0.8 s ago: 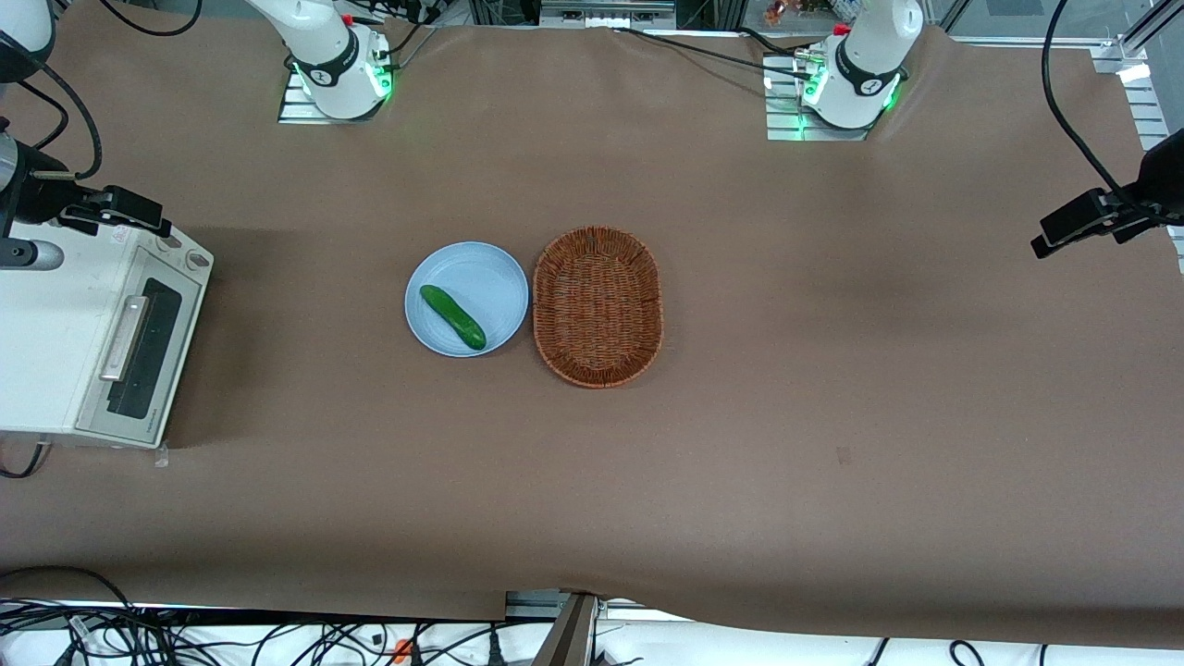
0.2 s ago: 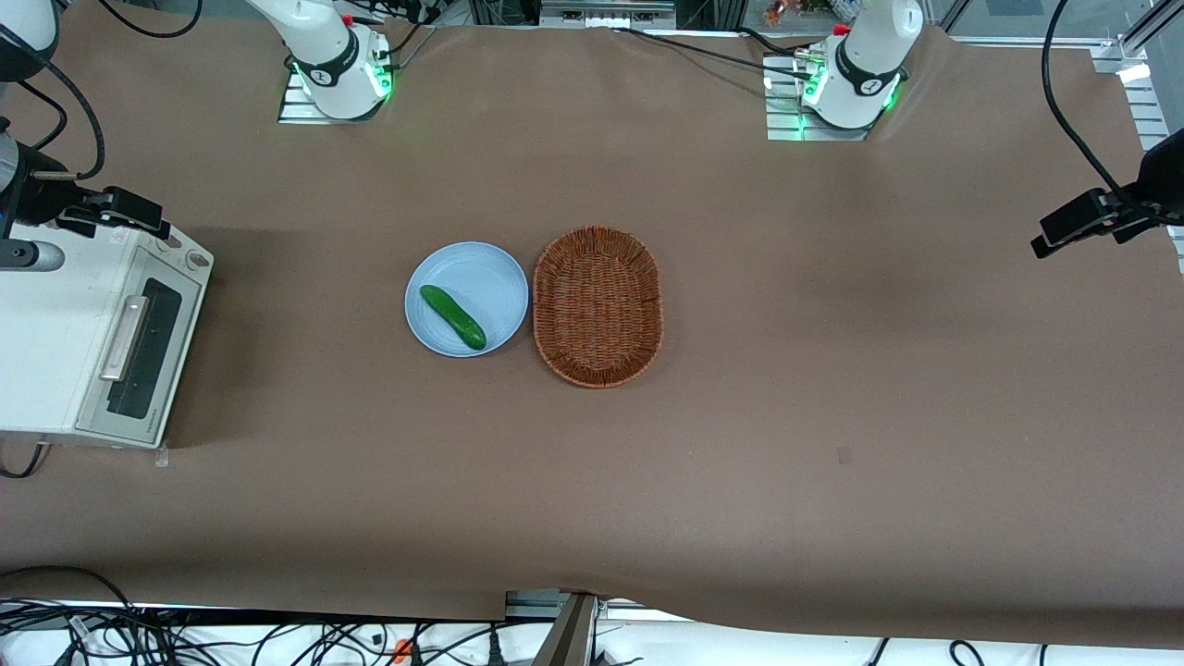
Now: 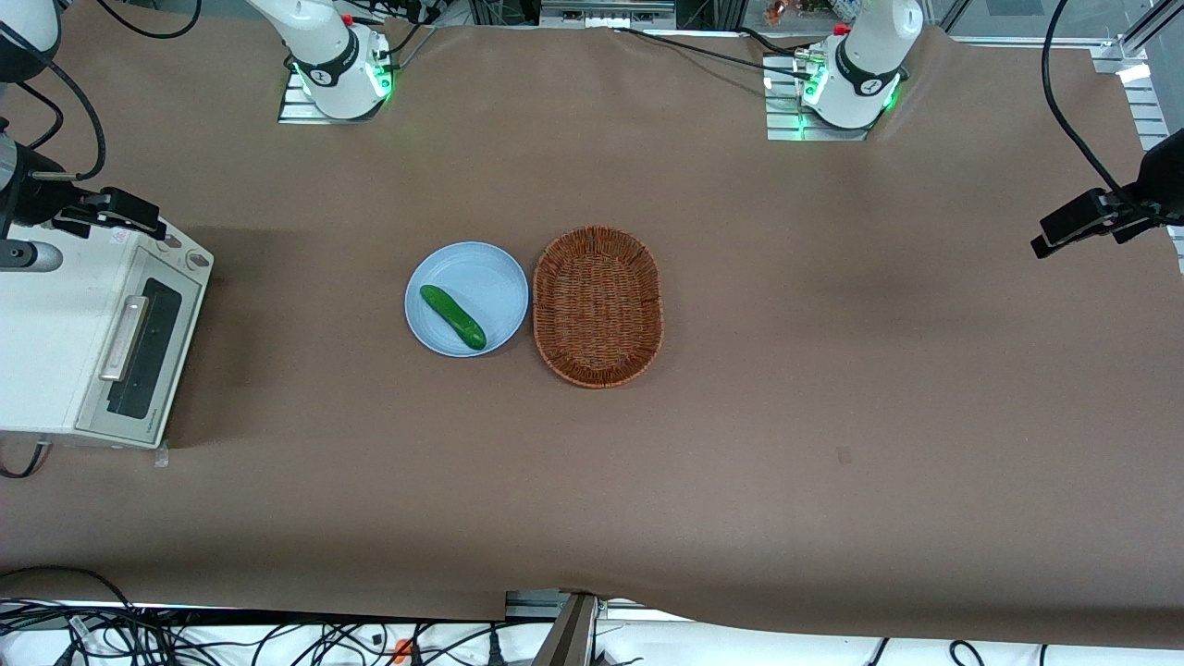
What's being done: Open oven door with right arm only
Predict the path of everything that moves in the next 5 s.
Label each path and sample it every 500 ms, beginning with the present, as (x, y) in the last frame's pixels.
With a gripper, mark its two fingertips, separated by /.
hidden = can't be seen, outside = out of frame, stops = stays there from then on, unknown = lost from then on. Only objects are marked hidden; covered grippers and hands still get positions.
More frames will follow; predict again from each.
gripper: (93, 232)/(161, 234) (92, 244)/(161, 245) (92, 247)/(161, 248) (111, 245)/(177, 246) (135, 247)/(163, 247) (112, 272)/(112, 272) (128, 344)/(128, 344) (117, 346)/(118, 346) (117, 343)/(118, 343) (122, 344)/(123, 344) (164, 349)/(165, 350)

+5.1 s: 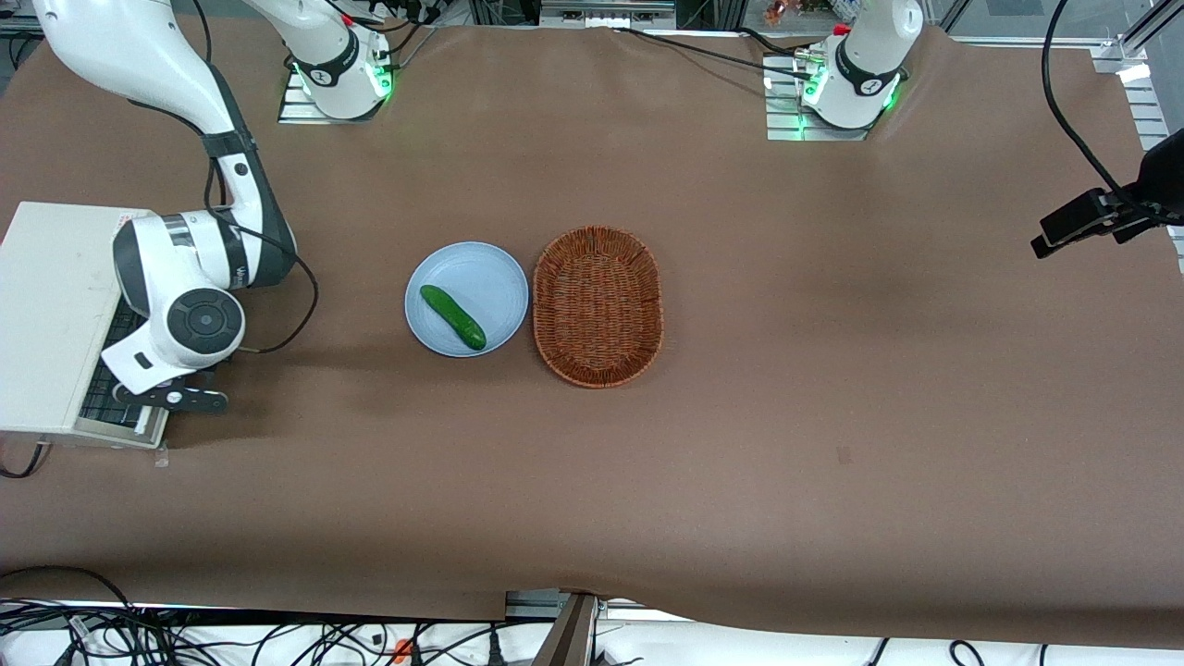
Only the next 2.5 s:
white toaster oven door: (168, 344) (197, 352) (217, 361) stops
gripper: (177, 352)/(178, 352) (239, 368)/(240, 368) (266, 378)/(266, 378) (280, 376)/(281, 376) (294, 368)/(294, 368) (178, 312)/(220, 313)

